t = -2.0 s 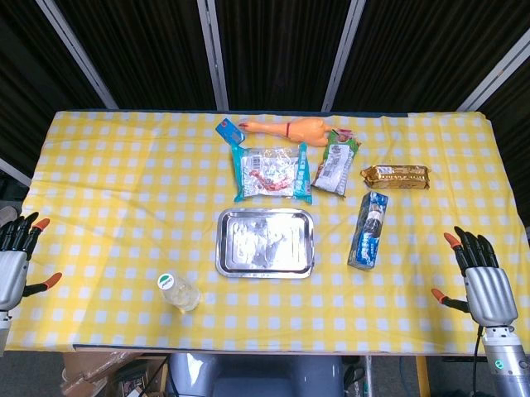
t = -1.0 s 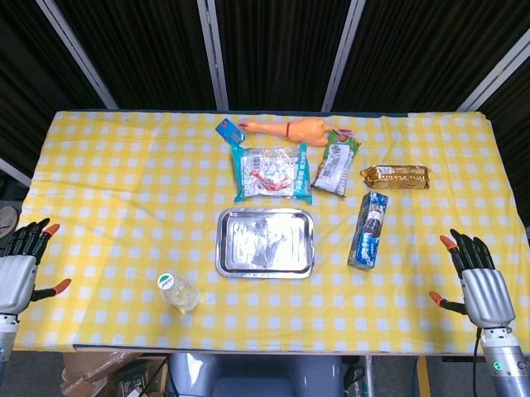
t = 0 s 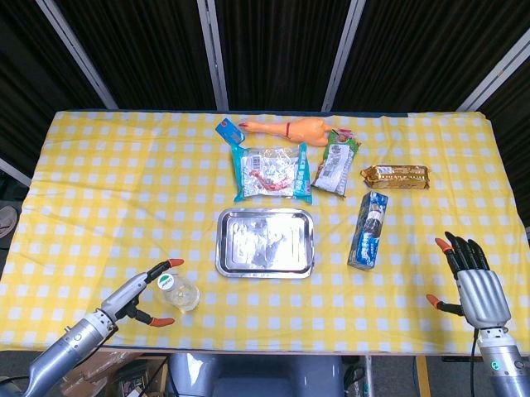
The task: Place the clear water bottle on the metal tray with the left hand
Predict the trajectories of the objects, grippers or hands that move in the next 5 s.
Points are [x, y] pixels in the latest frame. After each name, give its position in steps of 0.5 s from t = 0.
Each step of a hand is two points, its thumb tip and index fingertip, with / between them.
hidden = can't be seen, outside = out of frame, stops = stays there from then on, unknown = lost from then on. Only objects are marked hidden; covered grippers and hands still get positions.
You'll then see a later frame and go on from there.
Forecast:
clear water bottle: [180, 293] [177, 290] [175, 272] [178, 238] [198, 222] [198, 215] [193, 224] [209, 226] [204, 203] [189, 221] [178, 227]
left robot hand: [175, 320]/[184, 261] [183, 310]/[192, 270] [184, 285]/[189, 261] [189, 250]/[192, 226] [213, 237]/[217, 208] [214, 230]/[217, 201] [205, 236]/[206, 213] [221, 240]/[225, 213] [220, 220]/[223, 188] [202, 234]/[204, 209] [190, 239]/[192, 216]

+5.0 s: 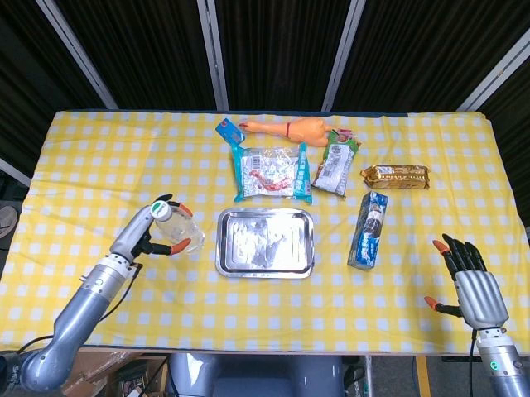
clear water bottle: [178, 227] [88, 219] [105, 221] [193, 234] [131, 217] [116, 212] [173, 210] [216, 216] [243, 226] [252, 232] [253, 234]
left robot hand: [190, 239]/[192, 216] [105, 229]/[103, 206] [121, 232]/[122, 208] [206, 247]/[209, 222] [147, 229]/[145, 205] [132, 221]/[130, 199] [185, 221]/[184, 198] [228, 226]/[223, 203] [255, 235]/[248, 211] [263, 240]/[256, 215] [263, 243]/[256, 217]

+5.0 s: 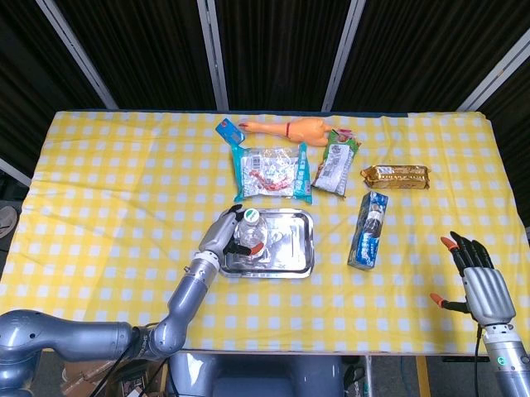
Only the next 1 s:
left robot hand: [263, 243]/[256, 217] [262, 254]/[256, 201] [190, 260]/[186, 205]

